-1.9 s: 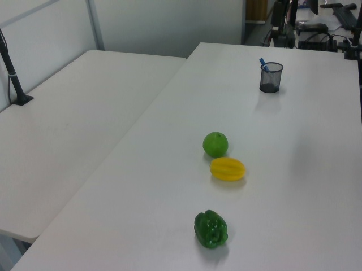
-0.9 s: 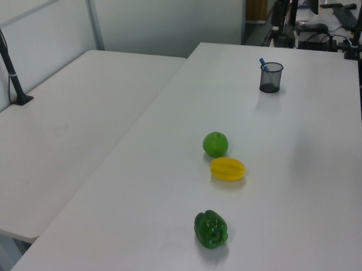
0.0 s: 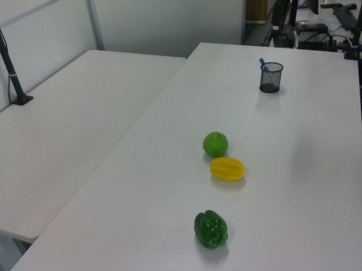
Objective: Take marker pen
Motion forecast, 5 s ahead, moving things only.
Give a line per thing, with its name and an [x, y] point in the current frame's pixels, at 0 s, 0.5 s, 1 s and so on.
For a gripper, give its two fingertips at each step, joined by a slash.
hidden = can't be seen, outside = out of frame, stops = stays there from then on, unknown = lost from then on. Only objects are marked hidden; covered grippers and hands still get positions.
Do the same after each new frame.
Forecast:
gripper: [279, 28]/[274, 37] [279, 24]/[272, 32] [270, 5]/[261, 12] [274, 1]/[262, 8] [269, 19]/[259, 24] [266, 35]/[258, 40] [266, 49]/[259, 55] [264, 56]/[257, 62] [265, 58]/[258, 64] [262, 61]/[260, 63] [262, 59]/[260, 62]

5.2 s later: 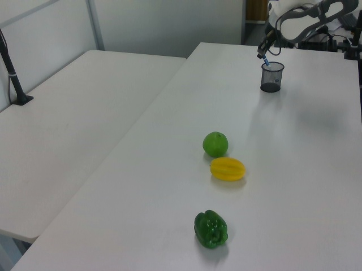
blue and white marker pen: [270, 68] [272, 47] [271, 32] [269, 31] [269, 48] [268, 82] [268, 109] [263, 126] [260, 134] [260, 141] [259, 143]
gripper: [262, 55]/[260, 57] [265, 32]/[263, 34] [262, 14]/[260, 16] [259, 14]/[257, 14] [255, 35]/[253, 35] [252, 69]/[250, 70] [251, 98]/[249, 100] [247, 116]/[245, 119] [242, 125]/[241, 127] [241, 135]/[240, 138] [242, 135]/[239, 141]

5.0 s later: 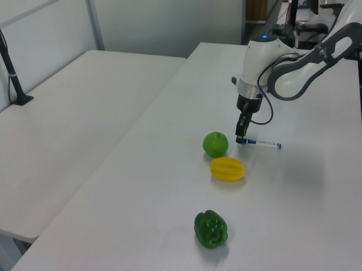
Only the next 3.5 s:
gripper: [242, 135]/[239, 141] [243, 128]/[237, 141] [248, 98]/[241, 110] [268, 68]/[253, 77] [286, 46]/[270, 55] [288, 33]/[278, 43] [280, 31]/[274, 40] [279, 31]/[274, 40]

